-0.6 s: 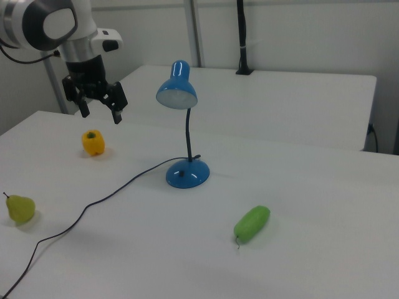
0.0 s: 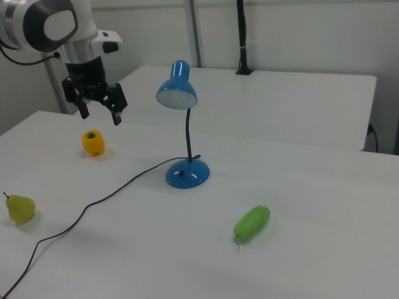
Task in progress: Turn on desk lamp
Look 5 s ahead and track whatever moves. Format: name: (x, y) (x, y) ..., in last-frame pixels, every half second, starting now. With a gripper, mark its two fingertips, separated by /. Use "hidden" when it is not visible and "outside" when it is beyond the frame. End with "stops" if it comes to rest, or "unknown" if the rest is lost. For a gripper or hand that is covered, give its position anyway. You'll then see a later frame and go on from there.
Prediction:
black two-finger gripper: (85, 118)/(117, 125) (90, 125)/(112, 130) (95, 132)/(108, 135) (101, 140)/(105, 140) (120, 151)/(123, 151) (139, 162)/(142, 162) (155, 166)/(158, 167) (169, 167)/(172, 167) (174, 169)/(176, 169) (177, 171)/(180, 171) (180, 173)/(183, 173)

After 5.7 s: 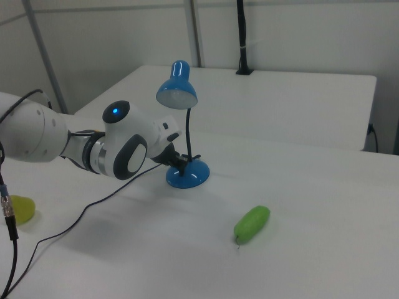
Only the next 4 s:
black two-finger gripper: (181, 171)/(183, 171) (181, 172)/(184, 172) (181, 173)/(184, 173) (181, 168)/(184, 168) (161, 162)/(170, 163) (124, 153)/(144, 157) (87, 144)/(118, 151) (86, 131)/(118, 138) (87, 118)/(119, 124)

